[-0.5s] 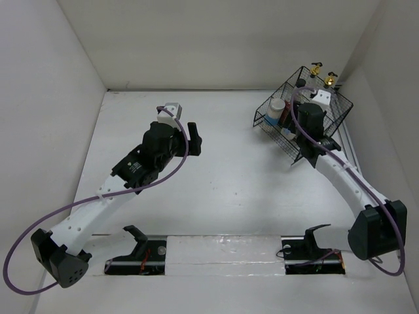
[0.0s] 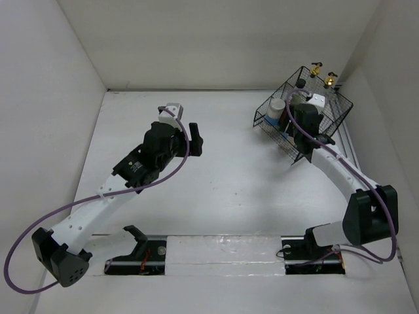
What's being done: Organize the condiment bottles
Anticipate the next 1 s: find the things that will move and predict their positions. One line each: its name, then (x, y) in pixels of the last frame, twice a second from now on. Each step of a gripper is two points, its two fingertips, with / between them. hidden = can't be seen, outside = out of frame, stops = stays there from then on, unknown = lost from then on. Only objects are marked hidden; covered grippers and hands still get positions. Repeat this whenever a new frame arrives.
robot's left gripper: (177, 137)/(202, 139) (177, 137)/(202, 139) (163, 129)/(190, 129)
robot's right gripper: (286, 122)/(304, 128) (288, 111)/(310, 119) (261, 121)/(282, 115)

